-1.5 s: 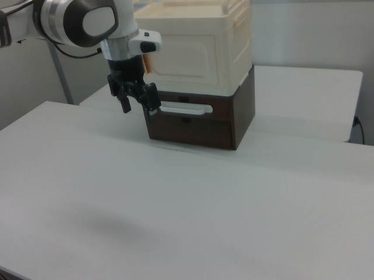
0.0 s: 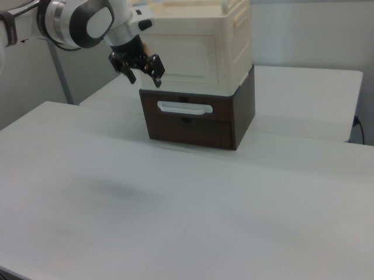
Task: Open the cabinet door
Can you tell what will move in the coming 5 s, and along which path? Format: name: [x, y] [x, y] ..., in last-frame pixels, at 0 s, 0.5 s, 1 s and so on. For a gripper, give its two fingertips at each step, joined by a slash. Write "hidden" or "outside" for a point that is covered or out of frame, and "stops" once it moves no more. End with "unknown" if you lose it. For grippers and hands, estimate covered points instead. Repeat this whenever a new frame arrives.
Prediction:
cream cabinet door with orange handle: [179, 59] [179, 59] [179, 59] [179, 59] [179, 59] [179, 59] [179, 59] [179, 59] [179, 60] [179, 66] [180, 72]
gripper: [159, 85]/[135, 82] [153, 63]/[134, 63] [149, 59]/[136, 60] [147, 54]/[141, 54] [145, 54]/[142, 54] [148, 53]/[141, 54] [151, 50]/[141, 51] [146, 51]/[142, 52] [146, 51]/[142, 52] [140, 58]/[136, 58] [148, 71]/[133, 72]

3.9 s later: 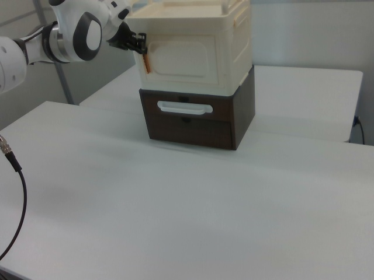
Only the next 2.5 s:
cream cabinet door with orange handle: [179, 59] [179, 65] [180, 70] [184, 76] [204, 79] [216, 81]
gripper: [146, 51]/[142, 52] [142, 56]/[138, 56] [142, 66]/[133, 67] [163, 86]/[130, 86] [154, 100]/[126, 94] [144, 108]/[122, 99]

